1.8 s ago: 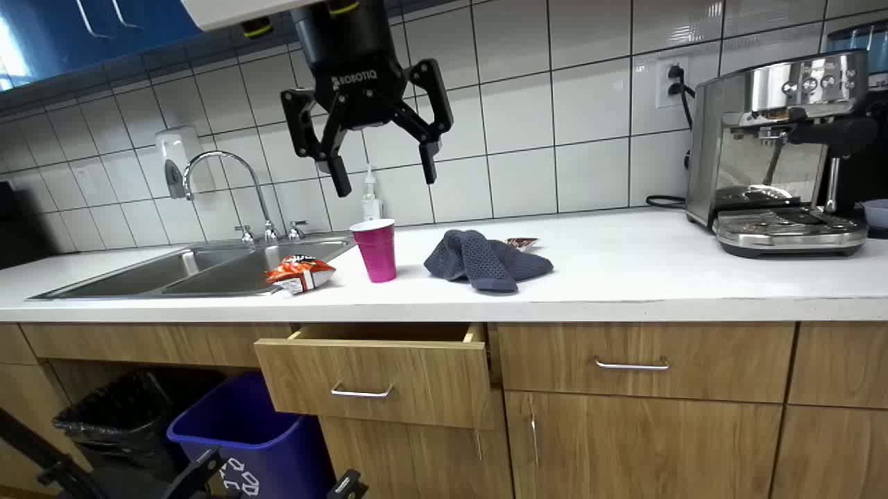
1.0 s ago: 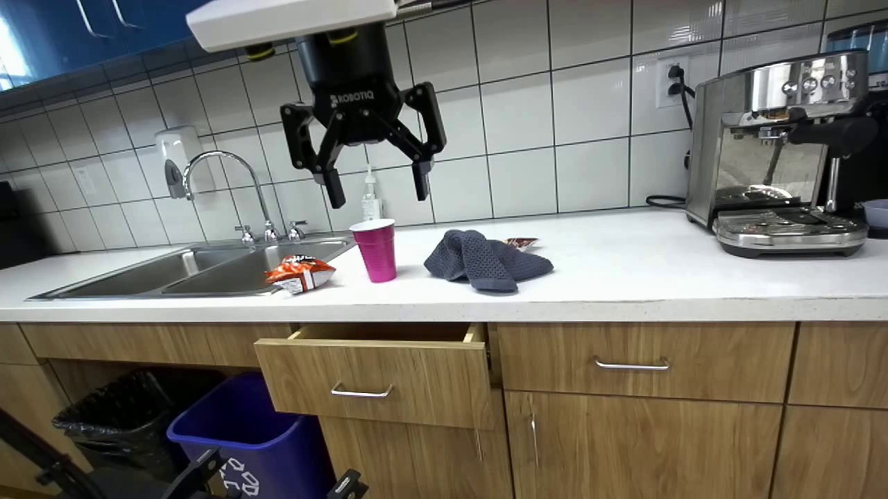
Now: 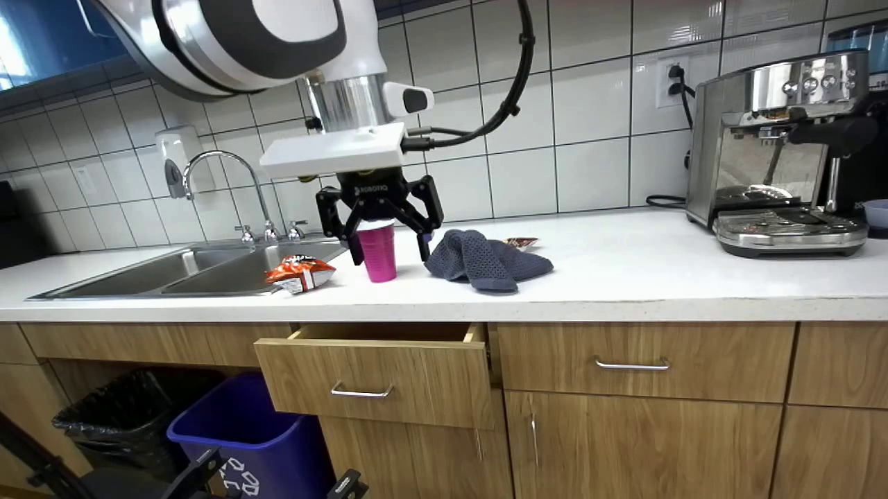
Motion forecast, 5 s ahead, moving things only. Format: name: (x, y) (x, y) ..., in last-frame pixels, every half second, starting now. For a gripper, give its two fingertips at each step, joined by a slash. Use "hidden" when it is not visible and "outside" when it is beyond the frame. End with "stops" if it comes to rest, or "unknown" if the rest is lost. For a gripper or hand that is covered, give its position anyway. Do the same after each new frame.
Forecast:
gripper: (424, 258)/(362, 264) (414, 305)/(357, 307) (405, 333)/(352, 332) (410, 336)/(358, 336) (407, 332)/(358, 333) (409, 334)/(360, 335) (411, 338)/(363, 339) (413, 338)/(366, 340) (416, 336)/(370, 338) (422, 343)/(377, 345) (421, 345)/(375, 346)

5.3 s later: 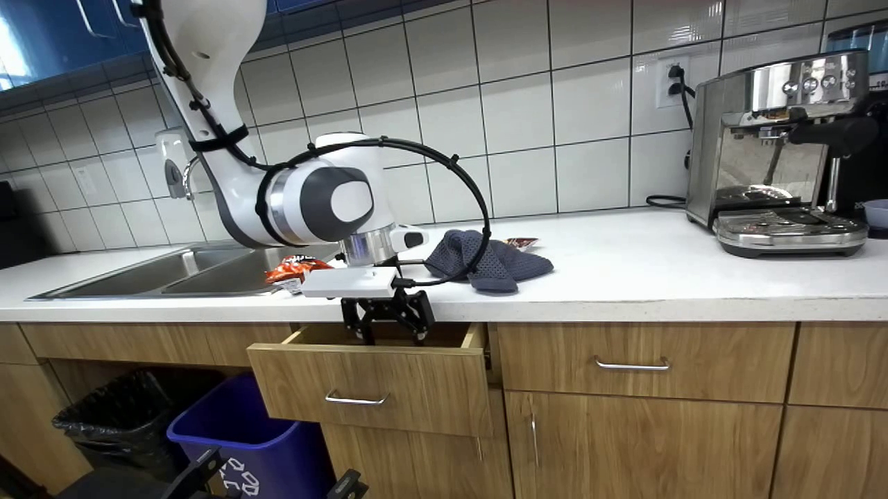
wooden drawer with metal handle: (373, 378) (368, 385) (357, 398) (350, 407) stops
gripper: (418, 351)/(371, 351) (412, 360)/(364, 360) (401, 378)/(348, 378) (388, 397)/(331, 396) (387, 388)/(330, 389) (388, 337)/(331, 341) (390, 292)/(334, 298) (393, 259)/(338, 268) (403, 231)/(351, 240) (427, 211)/(377, 221) (450, 194)/(402, 201)

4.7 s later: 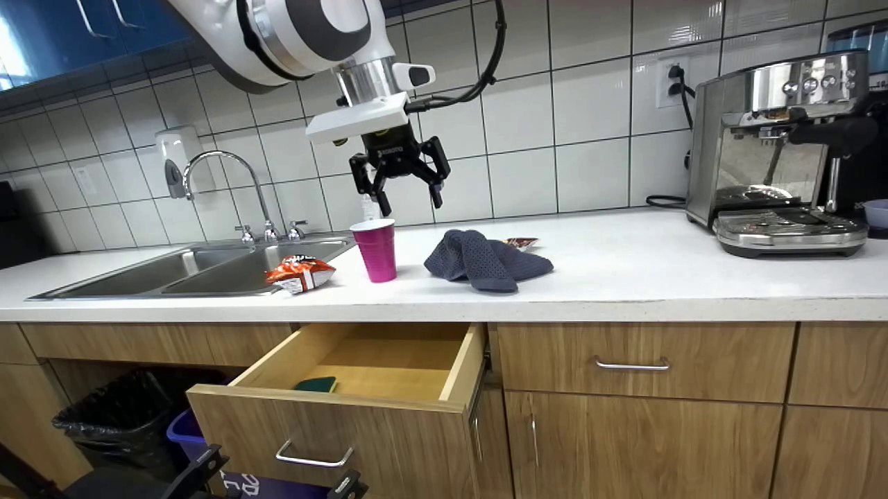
gripper: (438, 207)/(389, 216) (461, 182)/(414, 188) (471, 178)/(424, 185) (471, 178)/(424, 185) (471, 178)/(424, 185) (471, 179)/(424, 185) (472, 177)/(425, 183) (483, 175)/(440, 180) (496, 180)/(456, 182) (501, 188)/(467, 188) (496, 195)/(465, 191)

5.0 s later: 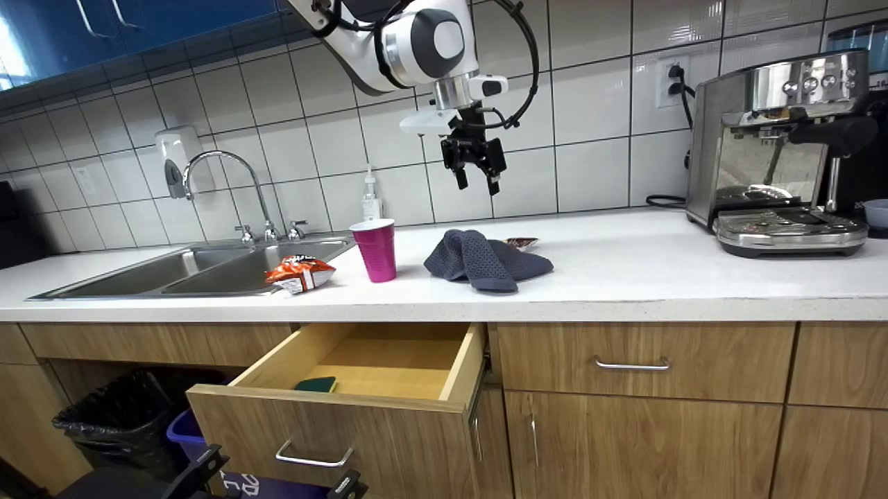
gripper: (496, 195)/(465, 191) (495, 194)/(464, 190) (493, 202)/(465, 196) (492, 216)/(470, 207) (496, 222)/(481, 211) (494, 228)/(484, 216) (495, 235)/(489, 223) (500, 242)/(495, 230) (501, 247)/(496, 235) (501, 247)/(498, 241) (501, 244)/(501, 244)

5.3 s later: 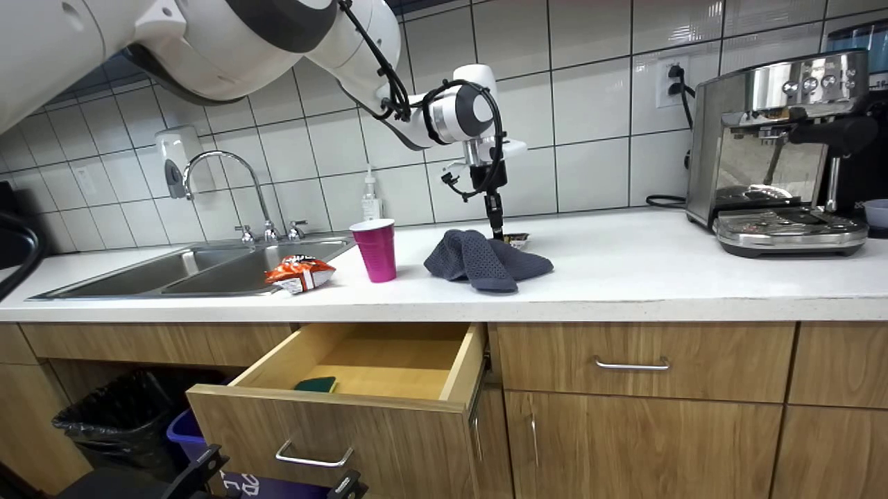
yellow and brown snack packet: (502, 243) (501, 235) (498, 221) (495, 209) (494, 204) (492, 200) (483, 206) (458, 216) (429, 231) (410, 252) (401, 277)
gripper: (501, 244)/(501, 244) (501, 234)/(501, 233) (501, 217)/(501, 217) (498, 205)/(498, 205) (496, 198)/(496, 198) (498, 197)/(498, 197) (490, 200)/(490, 200) (464, 209)/(464, 209) (434, 223)/(434, 222) (419, 244)/(418, 244) (409, 269)/(409, 269)

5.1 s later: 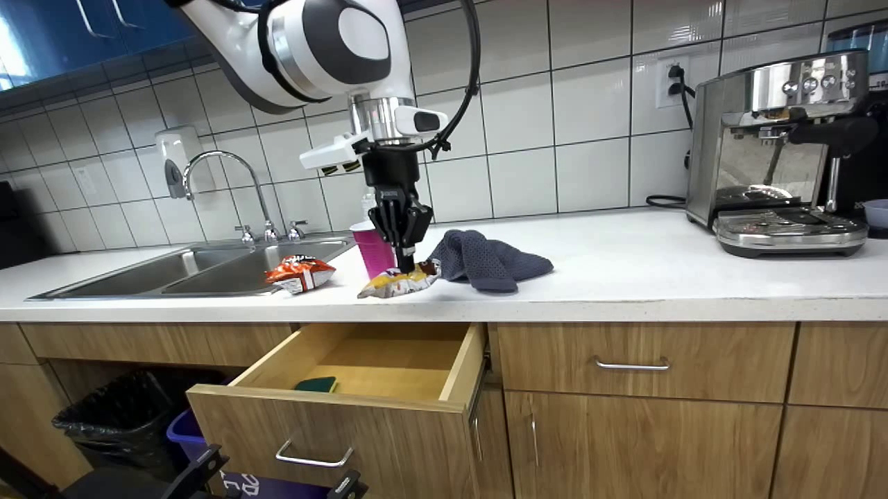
yellow and brown snack packet: (400, 280) (398, 304) (402, 328) (409, 356) (421, 388) stops
gripper: (408, 272)/(408, 272) (407, 294)/(407, 294) (410, 318)/(409, 318) (411, 336)/(410, 336) (419, 339)/(400, 336) (432, 318)/(392, 314) (432, 296)/(390, 295) (432, 296)/(389, 295) (432, 296)/(389, 295) (432, 296)/(389, 295) (425, 286)/(382, 287)

